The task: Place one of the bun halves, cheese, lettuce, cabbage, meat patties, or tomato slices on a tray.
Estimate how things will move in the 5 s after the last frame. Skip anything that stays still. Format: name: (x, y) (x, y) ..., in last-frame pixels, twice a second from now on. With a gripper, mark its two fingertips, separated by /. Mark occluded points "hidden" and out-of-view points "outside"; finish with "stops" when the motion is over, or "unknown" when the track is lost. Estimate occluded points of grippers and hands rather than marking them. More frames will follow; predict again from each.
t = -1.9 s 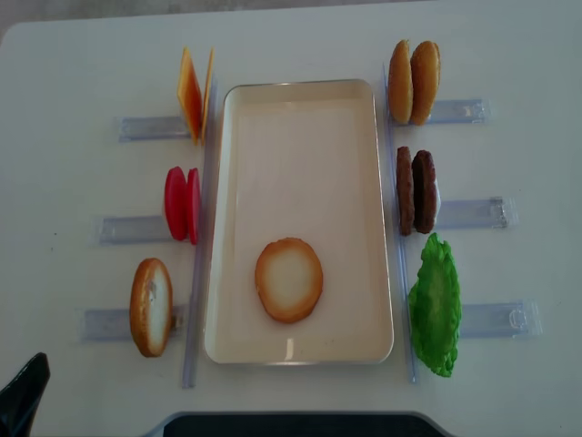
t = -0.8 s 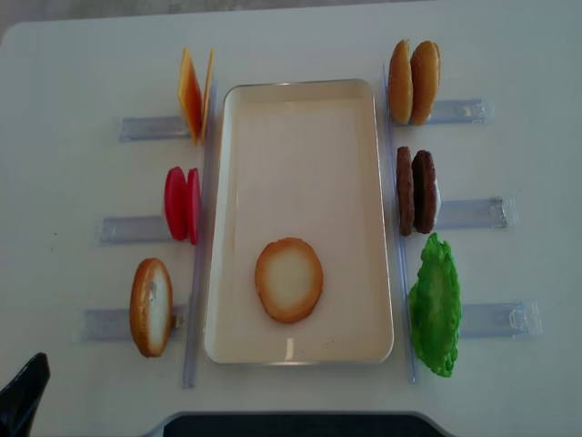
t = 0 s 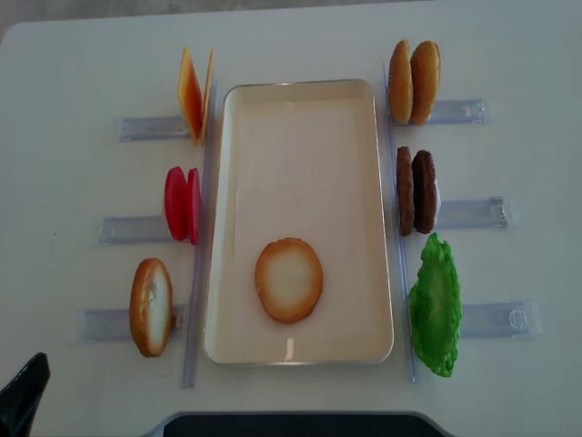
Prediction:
green lettuce leaf: (435, 299) (435, 299) (435, 299) (435, 299) (435, 299) (435, 299) (435, 299) (435, 299) (434, 298) (429, 294) (422, 285)
right gripper: outside outside outside (567, 252)/(580, 257) (513, 277)/(540, 285) (451, 301)/(475, 314) (435, 296)/(460, 306) (419, 291)/(445, 299) (411, 286)/(432, 292) (409, 278)/(423, 281) (405, 265)/(412, 266)

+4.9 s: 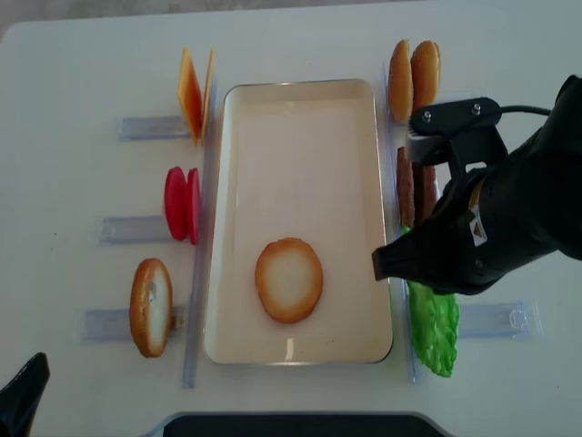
green lettuce leaf: (426, 290) (401, 258) (339, 240) (332, 209) (309, 218) (284, 254) (274, 266) (271, 265) (267, 264) (267, 270) (262, 271)
right gripper: (408, 271)/(416, 272) (389, 230)/(395, 232) (342, 208)/(348, 211) (343, 182)/(348, 188) (323, 196)/(328, 202) (297, 231)/(301, 237) (285, 242)/(290, 249) (280, 241)/(285, 247) (275, 240)/(279, 246) (274, 244)/(279, 251) (271, 245)/(276, 252)

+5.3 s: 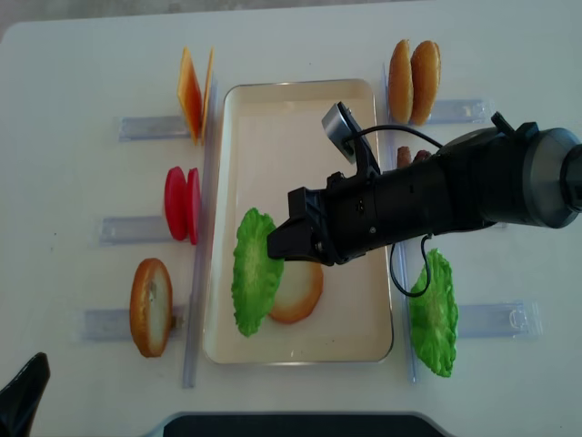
green lettuce leaf: (257, 271) (264, 273) (270, 275) (270, 275) (275, 273) (276, 273) (279, 272) (282, 272) stops
right gripper: (268, 245)/(273, 251) (273, 247)/(277, 253) (277, 249)/(282, 255) (280, 248)/(284, 254) (284, 245)/(288, 252) (285, 247)/(290, 253) (292, 246)/(296, 252) (298, 245)/(303, 252) (300, 244)/(304, 251) (299, 242)/(311, 249) (294, 239)/(324, 246)

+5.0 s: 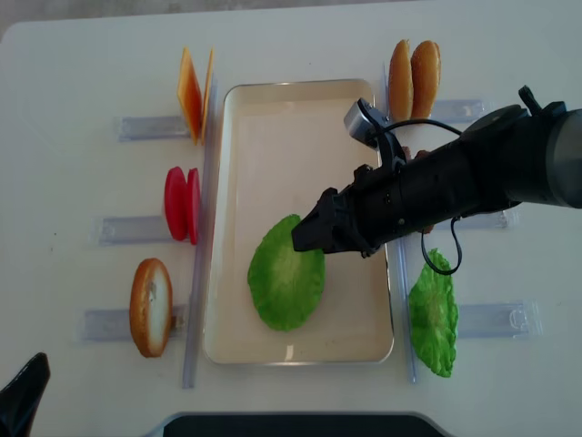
right gripper: (294, 239)/(326, 246) (329, 208)/(361, 217) (364, 177)/(397, 188) (444, 58)/(473, 77) (570, 11)/(579, 46) outside outside outside outside outside outside

